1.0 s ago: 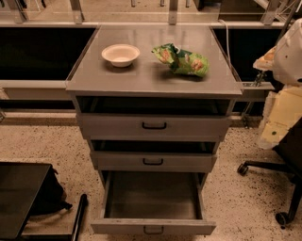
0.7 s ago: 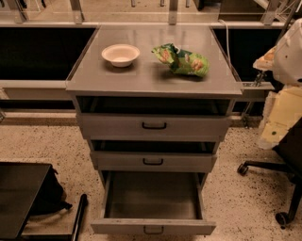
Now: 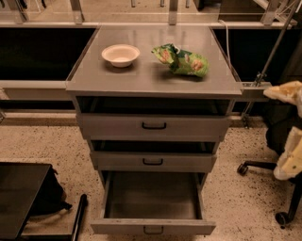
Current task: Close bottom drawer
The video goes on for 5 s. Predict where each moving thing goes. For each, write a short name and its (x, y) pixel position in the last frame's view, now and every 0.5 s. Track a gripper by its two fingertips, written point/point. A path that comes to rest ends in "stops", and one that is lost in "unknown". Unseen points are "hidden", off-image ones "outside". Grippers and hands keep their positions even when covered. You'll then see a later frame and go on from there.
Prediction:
white robot gripper with yellow fingers: (265, 93)/(277, 176) (250, 144)/(260, 215) (236, 192)/(246, 239) (229, 198)/(239, 239) (226, 200)/(237, 239) (235, 208)/(244, 239) (241, 216)/(249, 239) (228, 218)/(237, 239) (220, 218)/(229, 239) (222, 226)/(230, 239) (224, 234)/(232, 239)

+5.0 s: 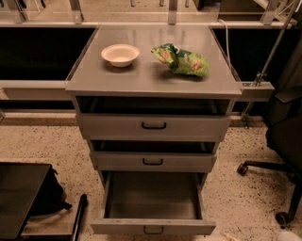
gray drawer with black handle: (153, 202) (153, 202) (153, 202) (153, 202) (153, 202) (153, 197) (153, 188) (153, 180) (153, 175) stops
white robot gripper with yellow fingers: (224, 234)/(232, 239) outside (210, 239)/(220, 239) (203, 230)/(213, 239) (203, 230)/(213, 239) (196, 225)/(206, 239) (191, 212)/(202, 239) (187, 201)/(199, 239) (185, 198)/(198, 238) (189, 201)/(199, 239) (190, 199)/(199, 238)

